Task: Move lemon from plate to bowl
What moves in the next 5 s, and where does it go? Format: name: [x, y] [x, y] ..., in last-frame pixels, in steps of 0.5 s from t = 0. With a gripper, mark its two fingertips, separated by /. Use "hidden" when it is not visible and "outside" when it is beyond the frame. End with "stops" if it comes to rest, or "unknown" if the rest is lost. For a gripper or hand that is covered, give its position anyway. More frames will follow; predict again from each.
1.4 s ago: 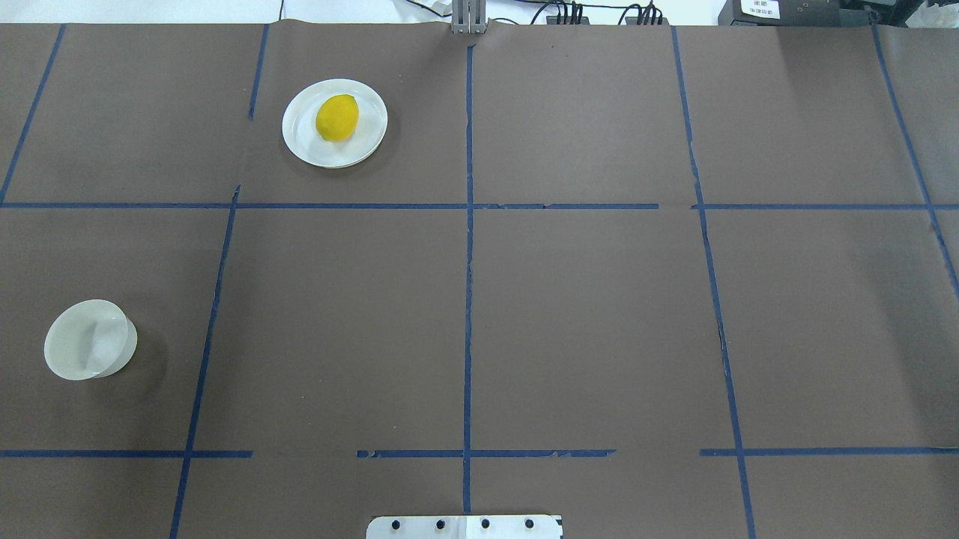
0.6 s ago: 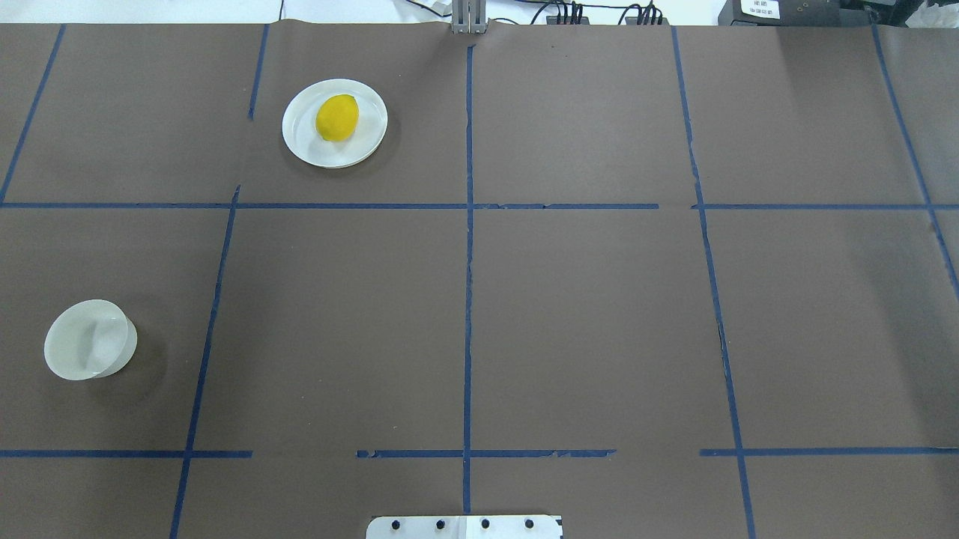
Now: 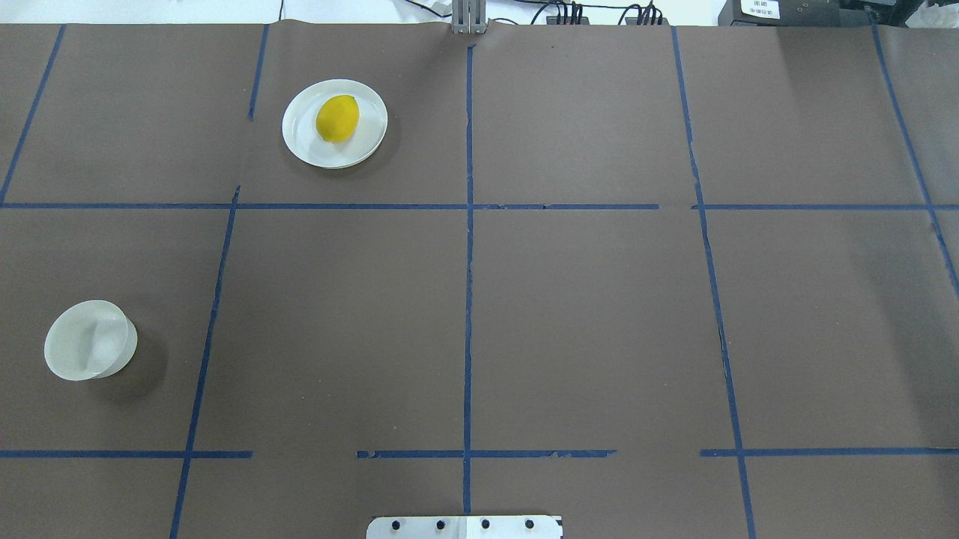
black robot gripper: outside outside [267, 91]/[213, 76] [300, 96]/[247, 82] [346, 103]/[295, 90] [356, 112]/[306, 98] [360, 117]/[312, 103] [361, 119]/[313, 105] [362, 121]/[314, 108] [361, 122]/[316, 110] [342, 127]/[303, 115]

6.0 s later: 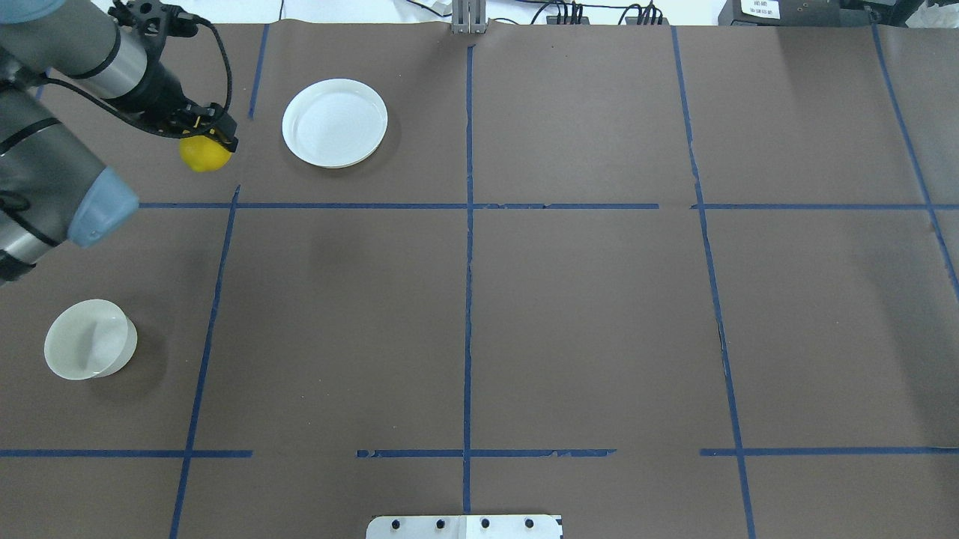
yellow lemon: [207, 147] [130, 202] [69, 273] [73, 304] [67, 323] [79, 334] stops
black robot gripper: [231, 148]/[192, 135] [157, 203]/[119, 189] [96, 274]/[63, 262] [100, 307]/[66, 295] [96, 326]/[61, 314] [99, 336]/[66, 323] [102, 313]/[69, 299] [57, 246]/[24, 233] outside outside outside

